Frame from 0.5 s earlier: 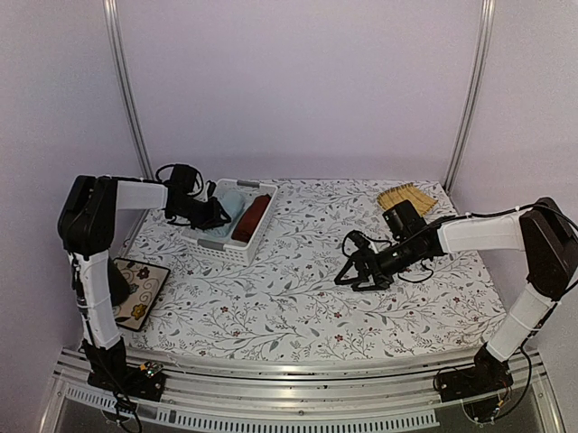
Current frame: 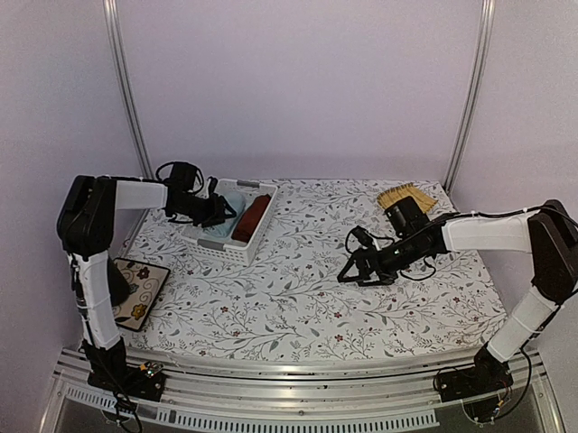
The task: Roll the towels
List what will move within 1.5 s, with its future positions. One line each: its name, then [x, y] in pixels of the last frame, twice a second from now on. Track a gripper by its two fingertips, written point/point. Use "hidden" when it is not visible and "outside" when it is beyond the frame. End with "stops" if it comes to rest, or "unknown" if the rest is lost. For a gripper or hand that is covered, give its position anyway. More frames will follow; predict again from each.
robot's left gripper: [225, 220]/[236, 215] [219, 189]/[241, 181] [195, 201]/[221, 203] [175, 223]/[202, 233]
robot's right gripper: [339, 280]/[358, 284] [350, 266]/[374, 265] [391, 243]/[421, 240] [426, 221]/[458, 220]

